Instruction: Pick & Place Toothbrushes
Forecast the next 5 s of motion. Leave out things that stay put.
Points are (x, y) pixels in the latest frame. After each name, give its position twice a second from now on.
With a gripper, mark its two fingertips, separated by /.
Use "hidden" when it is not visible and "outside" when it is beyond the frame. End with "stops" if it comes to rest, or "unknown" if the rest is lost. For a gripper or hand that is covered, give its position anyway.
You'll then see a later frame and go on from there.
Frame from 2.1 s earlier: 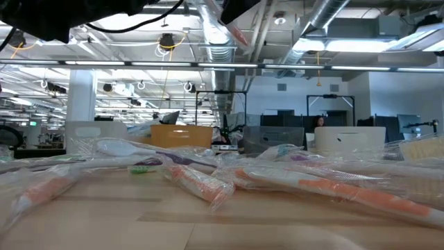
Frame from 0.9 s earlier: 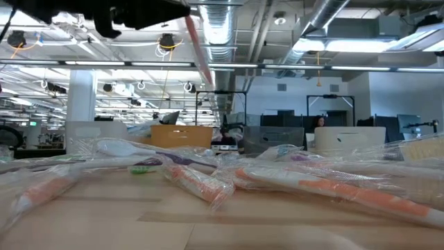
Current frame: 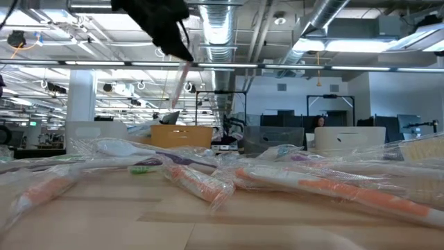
wrapped orange and white toothbrush: (184, 72) (185, 98) (186, 115) hidden hidden hidden hidden hidden hidden hidden hidden
robot's left gripper: (191, 61)/(191, 61) (194, 86)/(194, 86) (193, 110)/(194, 109) (189, 119)/(191, 115) (190, 62)/(192, 55) (150, 22)/(143, 10) (151, 9)/outside (162, 3)/outside (162, 3)/outside outside outside
robot's right gripper: outside outside outside outside outside outside (315, 1)/(313, 13) (247, 72)/(254, 82) (251, 125)/(263, 131) (250, 147)/(264, 147) (255, 182)/(268, 181)

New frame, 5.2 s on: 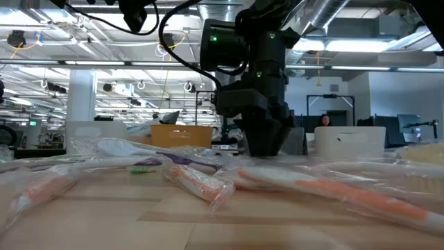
wrapped blue and white toothbrush: (273, 161) (282, 161) (296, 122) (312, 57) (252, 22) (239, 20) (238, 25) (240, 29) (240, 29) (227, 34) (168, 39)
robot's left gripper: outside outside outside (161, 11)/outside (169, 6)/outside outside outside outside outside outside (173, 9)/(173, 8)
robot's right gripper: (262, 181)/(268, 180) (266, 177)/(267, 177) (296, 136)/(296, 136) (291, 56)/(292, 57) outside (216, 4)/(216, 4) (215, 5)/(216, 6) (218, 11)/(219, 11) (219, 12)/(219, 13) (239, 21)/(247, 29) (308, 32)/(314, 40)

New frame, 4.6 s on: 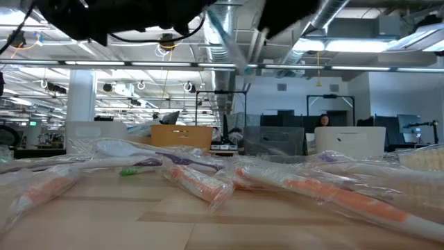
wrapped blue and white toothbrush: (223, 35) (155, 40) (123, 69) (120, 102) (120, 113) (122, 118) hidden hidden hidden hidden hidden
robot's left gripper: outside (163, 16)/(163, 16) (138, 60)/(138, 60) (139, 98)/(139, 98) (134, 114)/(134, 114) (133, 117)/(134, 115) (131, 107)/(133, 107) (153, 56)/(152, 48) (154, 36)/(145, 25) (149, 30)/(137, 17) (149, 25)/(136, 12)
robot's right gripper: (260, 30)/(268, 38) (312, 29)/(317, 39) (313, 25)/(322, 30) (312, 28)/(321, 32) (312, 28)/(321, 32) (312, 28)/(321, 32) (310, 27)/(319, 32) (262, 40)/(271, 39) (215, 121)/(221, 112) (213, 138)/(217, 135) (214, 145)/(219, 141)

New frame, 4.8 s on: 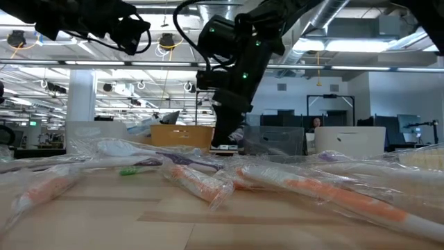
wrapped pale toothbrush: (212, 157) (212, 157) (212, 157) (212, 157) (213, 155) (225, 144) (251, 121) (278, 98) (296, 88) (279, 123) (282, 137)
gray plastic bin: (273, 142) (281, 142) stops
robot's right gripper: (213, 143)/(217, 140) (217, 159)/(222, 155) (214, 164)/(218, 160) (217, 167)/(219, 166) (219, 166)/(220, 165) (232, 144)/(232, 143) (271, 107)/(270, 105) (282, 76)/(283, 75) (301, 89)/(303, 89) (285, 130)/(286, 129) (282, 134)/(284, 134)

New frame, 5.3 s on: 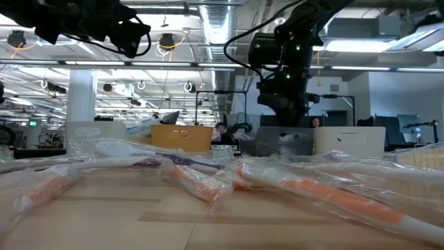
robot's left gripper: (149, 28)/(136, 15) (149, 29)/(136, 16) (143, 47)/(131, 34) (120, 15)/outside (120, 9)/outside outside outside stops
robot's right gripper: (281, 135)/(286, 133) (278, 114)/(288, 113) (246, 51)/(242, 60) (201, 28)/(194, 34) (148, 95)/(140, 93) (153, 139)/(144, 134) (153, 158)/(144, 151) (160, 164)/(155, 161) (161, 169)/(161, 169) (165, 173)/(165, 172) (175, 161)/(174, 161)

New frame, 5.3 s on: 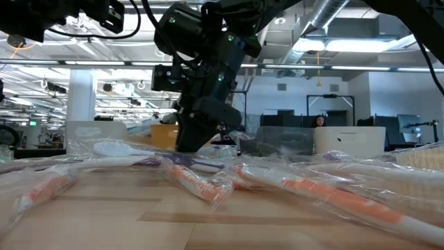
wrapped dark gray toothbrush: (183, 156) (221, 110) (259, 64) (297, 18) (304, 33) (312, 47) (311, 65) (298, 87) (285, 110) (280, 128) (283, 136)
robot's left gripper: outside outside outside outside outside (148, 8)/outside (148, 9)/outside (148, 8)/outside stops
robot's right gripper: (175, 161)/(175, 160) (192, 139)/(192, 138) (231, 104)/(231, 104) (299, 23)/(299, 23) (329, 16)/(330, 17) (321, 52)/(322, 52) (307, 77)/(308, 77) (280, 76)/(281, 76) (271, 111)/(272, 111) (275, 131)/(276, 131) (271, 131)/(281, 132)

